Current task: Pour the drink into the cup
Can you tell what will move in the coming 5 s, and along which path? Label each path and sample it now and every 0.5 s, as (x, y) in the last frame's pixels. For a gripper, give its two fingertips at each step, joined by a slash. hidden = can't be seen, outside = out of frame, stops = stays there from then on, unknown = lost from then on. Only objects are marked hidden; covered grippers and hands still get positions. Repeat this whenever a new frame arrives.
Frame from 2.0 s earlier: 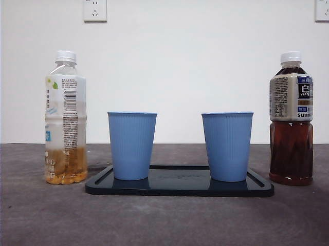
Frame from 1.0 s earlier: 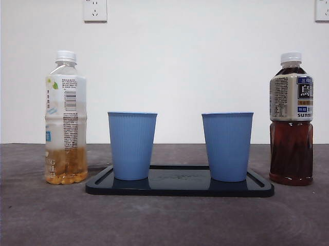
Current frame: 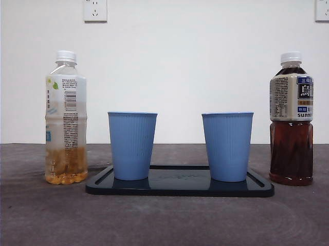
dark oolong tea bottle: (291, 121) (291, 121) (291, 121) (291, 121) (291, 121) (291, 121) (291, 121) (291, 121) (298, 118) (296, 90) (293, 68)
right gripper: outside outside outside outside (314, 36)/(328, 49) (284, 84)/(325, 95) (264, 117)/(311, 124) (263, 126)/(294, 131) (273, 123)/(297, 126) (281, 103)/(298, 96) (298, 91)/(300, 74)

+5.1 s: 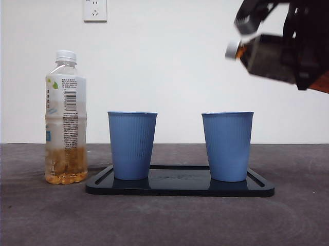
dark oolong tea bottle: (292, 64) (298, 86) (302, 82) (303, 82) (300, 83) (305, 91) (298, 112) (294, 122) stops
right gripper: (302, 89)/(301, 69) (313, 109)/(308, 90) (318, 104)/(311, 86) (318, 103)/(311, 85) (305, 104)/(305, 87) (287, 102)/(308, 95) (276, 119)/(299, 120) (269, 122)/(297, 125) (267, 101)/(309, 106) (284, 64)/(328, 72) outside

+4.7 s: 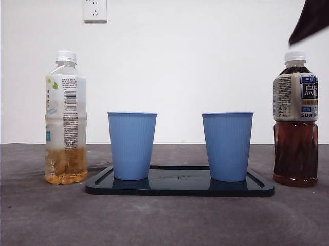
white-labelled amber tea bottle: (66, 121) (66, 121) (66, 121) (66, 121) (66, 121) (65, 121) (64, 110) (53, 80) (43, 64) (49, 72) (56, 87)
left gripper: outside outside (60, 70)/(16, 94) (82, 96)/(41, 113) (94, 110)/(59, 123) (91, 120)/(63, 127) (88, 111)/(62, 115) (75, 88)/(50, 86) (59, 79)/(40, 68) (58, 91)/(47, 76) (57, 109)/(55, 92)

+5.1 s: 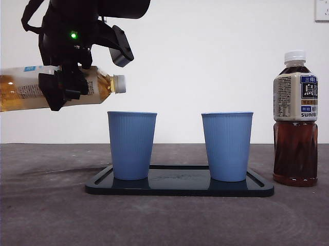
white-labelled amber tea bottle: (56, 88) (57, 87) (58, 86) (57, 86) (55, 80) (48, 56) (40, 68) (41, 98) (50, 113) (56, 120) (57, 121)
left gripper: (55, 110)/(54, 92) (56, 110)/(55, 92) (57, 110)/(56, 91) (57, 109)/(55, 91) (64, 100)/(52, 82) (72, 67)/(42, 56) (66, 73)/(34, 73) (66, 99)/(35, 107) (74, 113)/(45, 120) (80, 120)/(52, 126) (86, 115)/(49, 122)

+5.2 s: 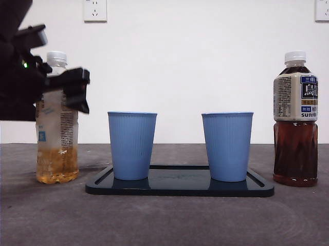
left gripper: (88, 111)/(46, 119) (80, 78)/(33, 89) (48, 16)/(6, 17) outside outside outside outside outside outside outside outside

